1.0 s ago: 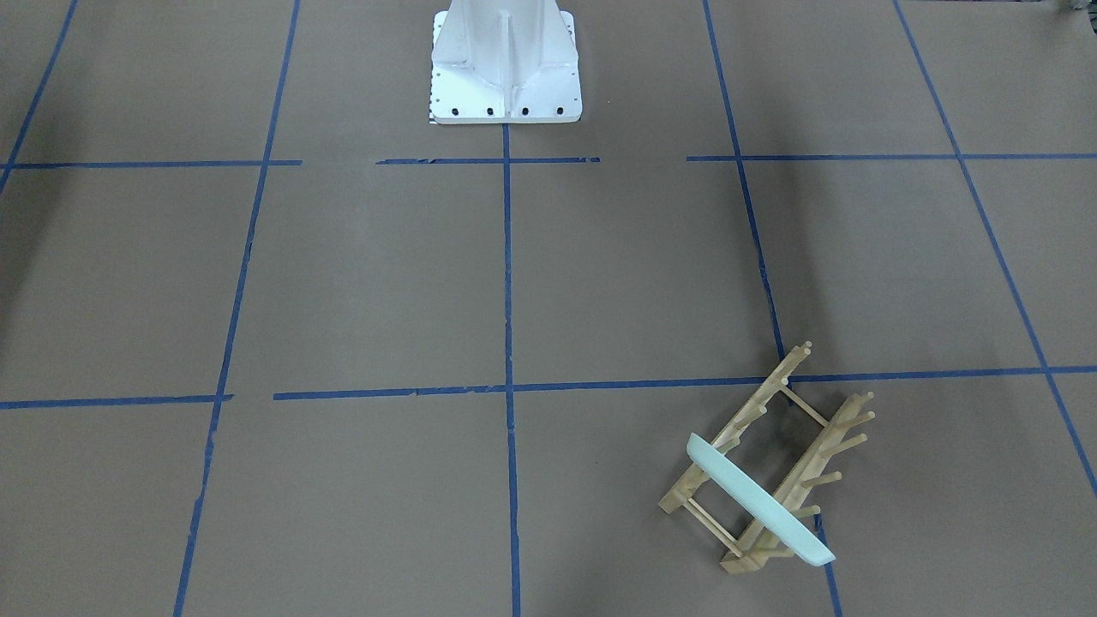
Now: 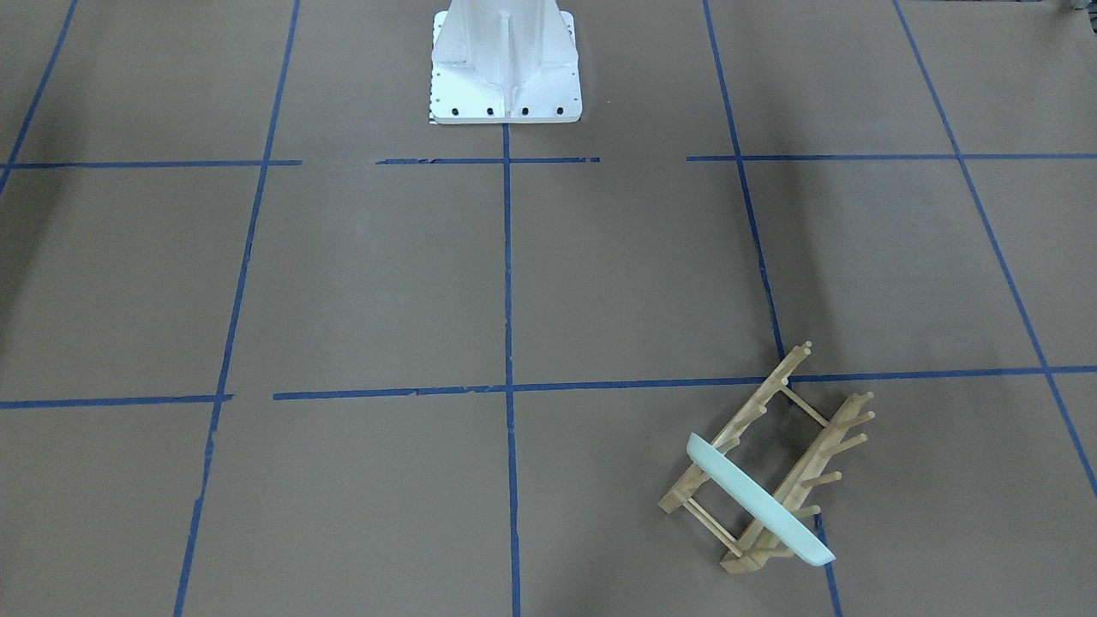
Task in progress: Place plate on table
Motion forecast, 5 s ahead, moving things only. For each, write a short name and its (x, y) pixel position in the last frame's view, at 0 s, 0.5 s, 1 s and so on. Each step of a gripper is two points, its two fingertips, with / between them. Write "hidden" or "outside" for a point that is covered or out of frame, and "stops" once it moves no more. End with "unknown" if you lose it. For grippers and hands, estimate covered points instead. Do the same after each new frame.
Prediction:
pale green plate: (759, 500) (759, 500) (759, 500) (759, 500) (759, 500) (759, 502) (764, 472) (773, 413) (747, 359) (695, 309) (643, 259)
robot's left gripper: outside outside (979, 366)/(941, 382) (878, 453)/(876, 477) (807, 491)/(796, 520) (777, 512)/(765, 538) (765, 526)/(764, 528) (775, 441)/(775, 441) (682, 332)/(681, 333) (605, 295)/(604, 296) (587, 281)/(585, 282)

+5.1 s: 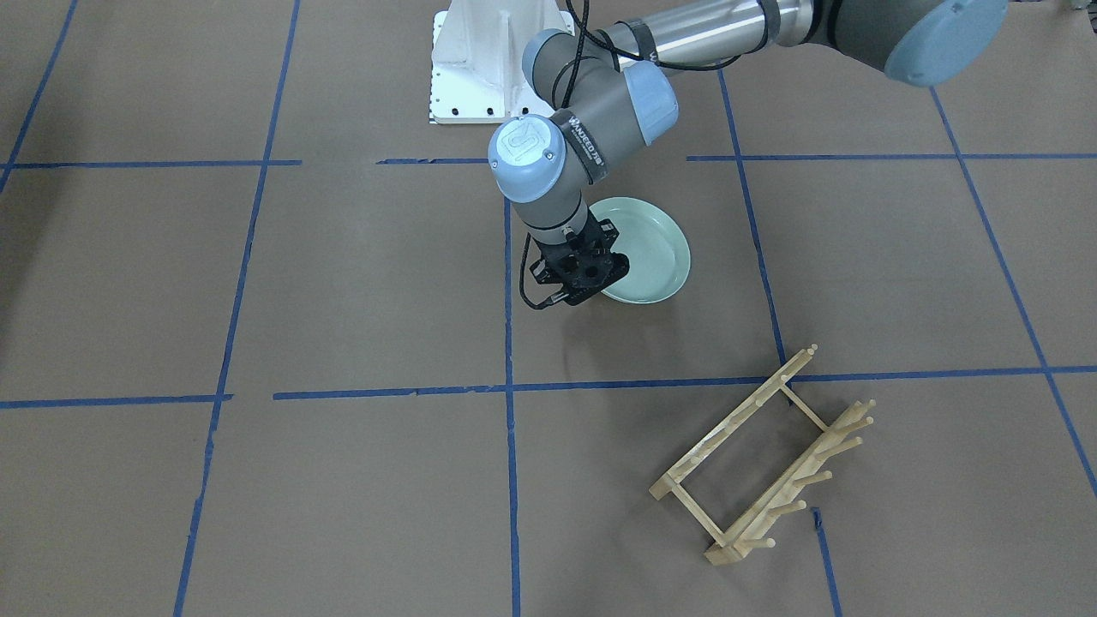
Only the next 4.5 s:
robot's left gripper: (586, 276)/(583, 278) (611, 272)/(577, 288) (821, 299)/(745, 317) outside outside outside outside outside outside outside

